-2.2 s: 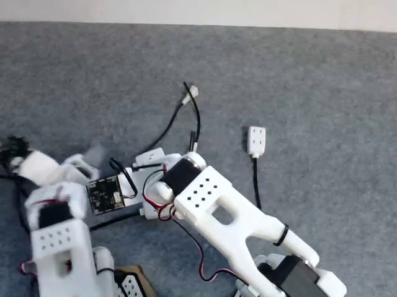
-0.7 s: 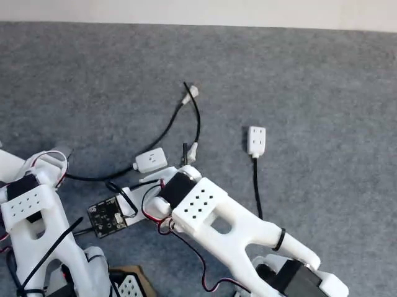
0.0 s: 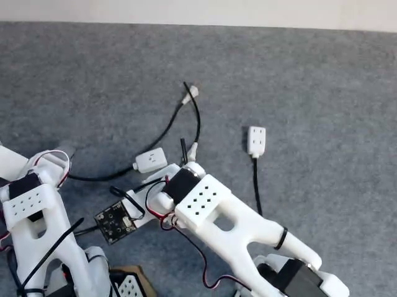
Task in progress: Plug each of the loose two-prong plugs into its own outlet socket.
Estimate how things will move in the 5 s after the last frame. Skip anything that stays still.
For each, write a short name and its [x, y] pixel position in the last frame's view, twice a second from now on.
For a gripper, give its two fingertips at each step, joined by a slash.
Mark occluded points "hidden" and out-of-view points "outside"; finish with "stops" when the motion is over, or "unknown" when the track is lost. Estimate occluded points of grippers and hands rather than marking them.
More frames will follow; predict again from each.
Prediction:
white outlet socket with black cord: [146, 217] [146, 216] [147, 215] [148, 214] [150, 210] [152, 210] [153, 210] [153, 210] [153, 210] [153, 210] [159, 213]
left gripper: [73, 149]/[43, 173] [74, 149]/[44, 173] [74, 149]/[44, 173] [75, 149]/[45, 173] [75, 149]/[45, 173] [82, 147]/[50, 171] [102, 148]/[69, 167] [146, 171]/[107, 171] [171, 198]/[142, 183] [178, 220]/[163, 196] [176, 218]/[167, 199]
right gripper: [175, 197]/[181, 209] [175, 197]/[181, 209] [174, 197]/[181, 209] [174, 197]/[181, 208] [177, 195]/[184, 207] [180, 184]/[184, 205] [190, 128]/[186, 171] [241, 127]/[216, 138] [280, 168]/[259, 175] [273, 195]/[256, 199] [272, 195]/[256, 199]

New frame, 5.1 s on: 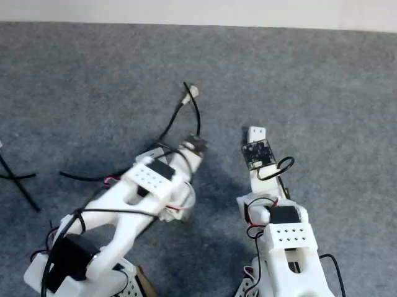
white outlet socket with black cord: [160, 213] [135, 205] [94, 165] hidden hidden hidden hidden [42, 146] stops
white two-prong plug with black cord: [182, 181] hidden hidden hidden hidden hidden hidden [71, 116] stops
left gripper: [176, 218]/[167, 199] [149, 197]/[135, 184] [91, 146]/[75, 143] [42, 129]/[26, 132] [35, 132]/[20, 138] [36, 133]/[20, 138] [63, 135]/[38, 132] [115, 148]/[80, 130] [137, 163]/[109, 140] [162, 179]/[140, 152] [169, 172]/[148, 150]

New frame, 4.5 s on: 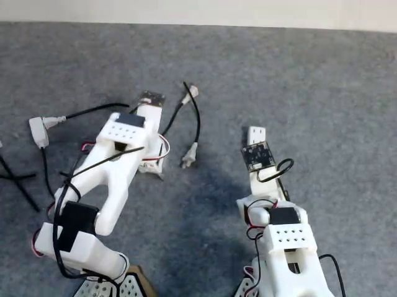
white outlet socket with black cord: [135, 166] [139, 165] [134, 163] [130, 160] [125, 158] [120, 160] [120, 155] [120, 150] [120, 150] [120, 150] [119, 146]
left gripper: [162, 179]/[140, 152] [169, 172]/[148, 150] [155, 160]/[134, 139] [141, 147]/[120, 128] [127, 135]/[107, 118] [149, 152]/[125, 133] [146, 154]/[123, 133] [143, 157]/[122, 133] [146, 144]/[123, 129] [150, 159]/[129, 134] [149, 153]/[127, 130]

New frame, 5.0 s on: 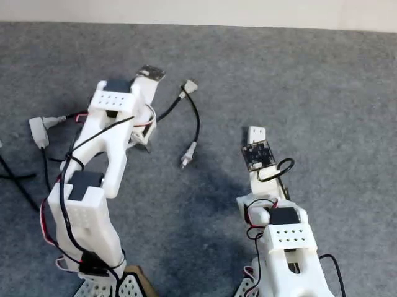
white outlet socket with black cord: [119, 146] [112, 139] [110, 134] [110, 136] [115, 146] [128, 177] [131, 202] [145, 193] [156, 196] [160, 206] [161, 208]
left gripper: [149, 153]/[127, 130] [140, 135]/[122, 123] [133, 137]/[120, 121] [130, 141]/[117, 124] [133, 147]/[121, 130] [145, 176]/[135, 159] [148, 206]/[142, 186] [150, 188]/[141, 170] [157, 178]/[145, 162] [166, 177]/[153, 163] [128, 136]/[112, 139]
right gripper: [272, 196]/[256, 200] [272, 196]/[256, 200] [272, 196]/[256, 200] [272, 196]/[256, 200] [272, 196]/[256, 200] [272, 196]/[256, 200] [272, 196]/[256, 200] [272, 196]/[256, 200] [272, 196]/[256, 200] [272, 196]/[256, 200] [279, 187]/[260, 188]

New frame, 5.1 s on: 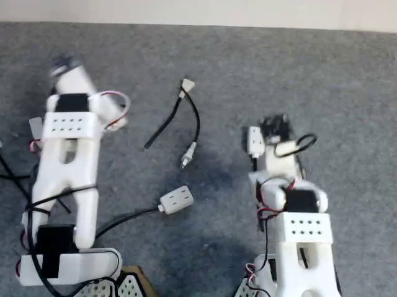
white two-prong plug with black cord: [195, 136] [195, 136] [195, 136] [196, 137] [194, 137] [201, 139] [214, 140] [219, 153] [221, 172] [231, 175] [231, 174]
white flared plug with black cord: [176, 107] [176, 107] [176, 107] [176, 107] [176, 107] [173, 112] [170, 118] stops
left gripper: [118, 126]/[102, 133] [113, 132]/[97, 139] [108, 137]/[93, 146] [105, 141]/[91, 149] [105, 141]/[91, 150] [106, 141]/[92, 150] [107, 141]/[93, 149] [108, 141]/[94, 150] [110, 143]/[95, 151] stops
right gripper: [280, 184]/[261, 186] [253, 169]/[230, 166] [225, 153]/[200, 147] [213, 150]/[188, 143] [202, 151]/[184, 147] [210, 149]/[198, 151] [229, 148]/[218, 154] [236, 165]/[224, 171] [238, 189]/[227, 193] [245, 192]/[233, 196] [245, 190]/[233, 194]

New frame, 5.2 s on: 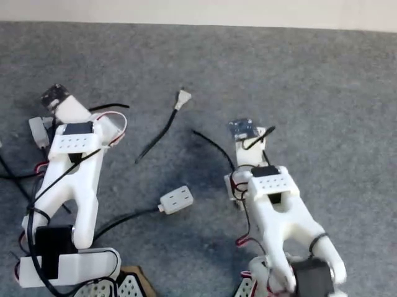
white two-prong plug with black cord: [231, 173] [241, 114] [217, 122] [199, 133] [197, 133] [204, 126] [202, 126] [199, 130] [205, 153] [212, 158] [207, 152]
left gripper: [112, 144]/[97, 151] [161, 148]/[138, 148] [194, 180]/[153, 168] [202, 190]/[159, 174] [199, 185]/[156, 172] [198, 179]/[152, 169] [201, 183]/[157, 172] [202, 179]/[161, 167] [203, 177]/[163, 165] [200, 174]/[158, 164] [164, 147]/[122, 154]
right gripper: [245, 189]/[233, 193] [255, 142]/[243, 144] [233, 150]/[220, 152] [214, 158]/[202, 161] [212, 158]/[200, 162] [219, 154]/[206, 157] [216, 155]/[204, 158] [213, 158]/[201, 161] [217, 162]/[206, 166] [223, 163]/[212, 168] [221, 162]/[209, 166]

